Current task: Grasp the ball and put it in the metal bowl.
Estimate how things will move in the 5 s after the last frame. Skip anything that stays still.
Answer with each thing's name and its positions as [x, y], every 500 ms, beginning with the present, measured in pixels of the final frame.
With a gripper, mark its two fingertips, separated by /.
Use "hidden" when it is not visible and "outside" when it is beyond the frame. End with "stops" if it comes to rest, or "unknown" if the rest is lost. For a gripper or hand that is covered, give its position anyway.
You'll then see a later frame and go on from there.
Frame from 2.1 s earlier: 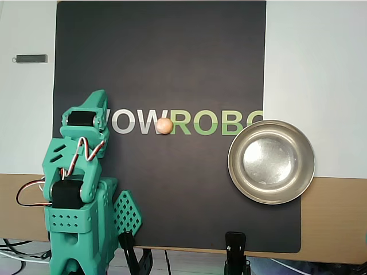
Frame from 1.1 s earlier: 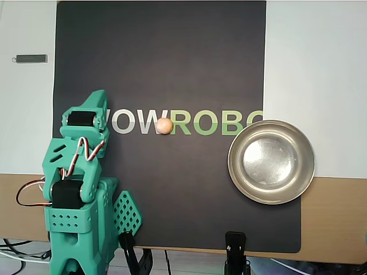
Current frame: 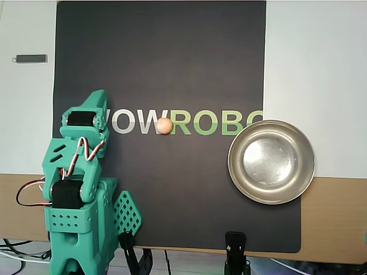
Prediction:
teal robot gripper: [104, 93]/[100, 91] [104, 93]/[100, 91] [103, 94]/[99, 92] [98, 102]/[94, 100] [90, 114]/[87, 111] [91, 115]/[89, 111] [101, 114]/[99, 111] [112, 114]/[110, 110] [125, 114]/[123, 111] [138, 115]/[135, 111] [141, 119]/[138, 115]

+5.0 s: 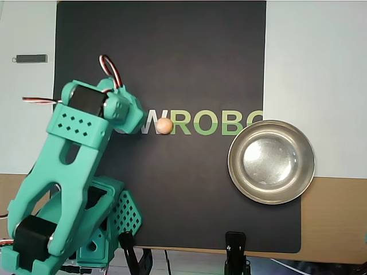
teal robot gripper: [141, 119]/[138, 115] [148, 123]/[145, 119] [155, 127]/[151, 123] [159, 131]/[156, 127] [164, 133]/[159, 128] [167, 133]/[160, 125] [167, 134]/[157, 122] [167, 134]/[155, 119] stops

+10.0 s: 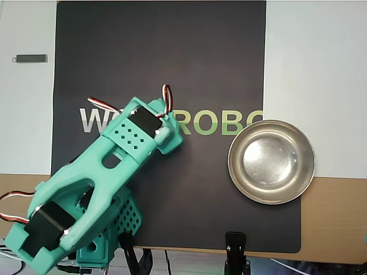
teal robot gripper: [170, 131]/[158, 117] [170, 131]/[160, 120] [170, 131]/[160, 121] [171, 131]/[161, 120] [179, 130]/[168, 120] [196, 138]/[186, 127] [228, 146]/[220, 134] [260, 155]/[253, 141] [268, 158]/[262, 144] [276, 160]/[271, 146] [276, 161]/[271, 147]

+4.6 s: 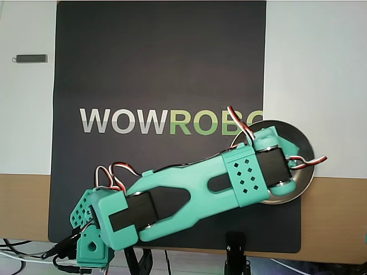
teal robot gripper: [278, 161]/[272, 147] [276, 161]/[271, 147] [275, 161]/[269, 146] [275, 161]/[269, 144] [275, 161]/[268, 142] [264, 147]/[256, 128] [246, 124]/[236, 107] [229, 101]/[217, 85] [158, 91]/[145, 75] [120, 81]/[110, 69] [107, 78]/[101, 71]

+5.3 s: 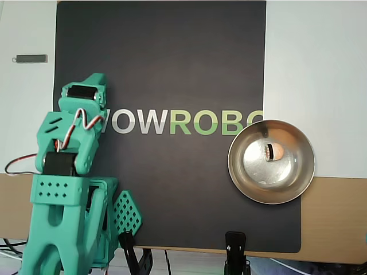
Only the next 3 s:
teal robot gripper: [103, 77]/[99, 74] [102, 80]/[99, 77] [104, 87]/[101, 84] [107, 95]/[104, 92] stops

